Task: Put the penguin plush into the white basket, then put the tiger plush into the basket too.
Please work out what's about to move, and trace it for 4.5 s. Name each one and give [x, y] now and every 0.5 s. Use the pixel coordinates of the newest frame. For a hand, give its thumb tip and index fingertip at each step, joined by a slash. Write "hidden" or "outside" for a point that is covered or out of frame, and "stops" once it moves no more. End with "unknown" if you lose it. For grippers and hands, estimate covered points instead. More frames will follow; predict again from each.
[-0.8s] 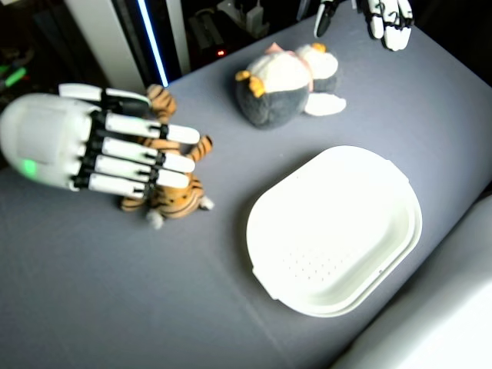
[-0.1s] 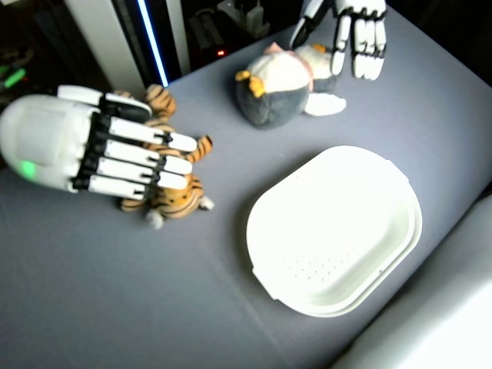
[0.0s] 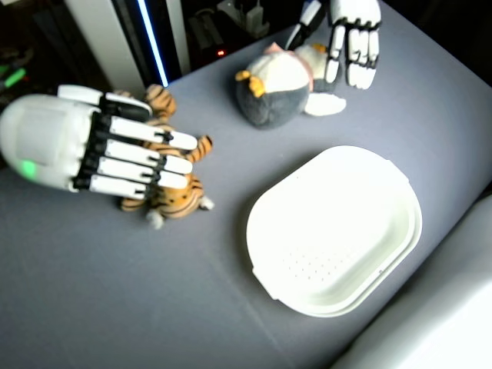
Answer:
penguin plush: [286, 85] [288, 82] [356, 93] [363, 125] [367, 149] [371, 148] stops
tiger plush: [164, 161] [164, 161] [164, 161] [164, 161] [164, 161] [164, 161] [165, 158] [167, 162] [191, 191] [275, 232]
left robot hand: [151, 113]/[196, 143] [151, 113]/[197, 143] [152, 116]/[197, 147] [147, 116]/[194, 130] [141, 106]/[192, 101] [139, 103]/[192, 95] [139, 117]/[191, 116] [144, 130]/[190, 139] [162, 150]/[202, 155] [258, 184]/[309, 185]
right robot hand: [289, 50]/[330, 81] [307, 46]/[324, 86] [366, 44]/[400, 82] [359, 73]/[407, 101] [347, 89]/[404, 105] [340, 73]/[407, 67] [324, 51]/[391, 42] [315, 37]/[378, 28] [317, 38]/[381, 25] [320, 45]/[379, 36]

